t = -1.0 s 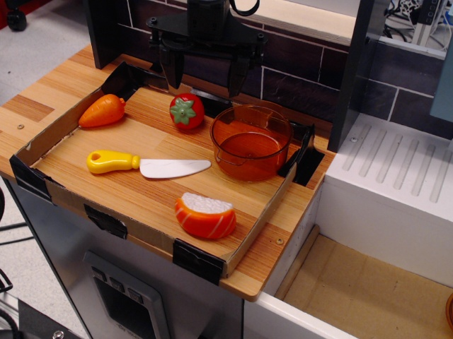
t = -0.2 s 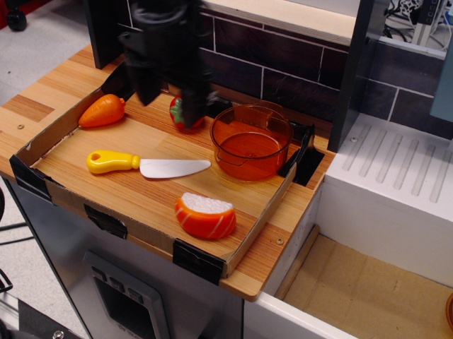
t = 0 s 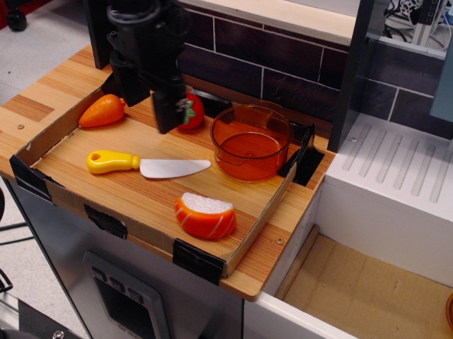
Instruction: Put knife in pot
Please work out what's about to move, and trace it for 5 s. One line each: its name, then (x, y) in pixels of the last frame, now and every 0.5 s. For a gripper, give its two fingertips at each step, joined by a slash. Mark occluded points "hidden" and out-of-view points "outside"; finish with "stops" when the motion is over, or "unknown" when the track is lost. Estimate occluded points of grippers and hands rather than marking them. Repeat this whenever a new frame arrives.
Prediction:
toy knife with yellow handle: (147, 165) (147, 165) (147, 165) (147, 166) (146, 167) (139, 139) (175, 113) (231, 122) (271, 132) (280, 137) (276, 138)
black robot gripper: (133, 105)/(167, 132) (127, 120)/(140, 153) (120, 136)/(113, 173) (121, 146)/(112, 179) (113, 161)/(110, 178) (105, 135)/(102, 151) (137, 112)/(137, 128) (196, 118)/(196, 135) (240, 126)/(239, 143) (253, 119)/(248, 145) (258, 104)/(253, 138)

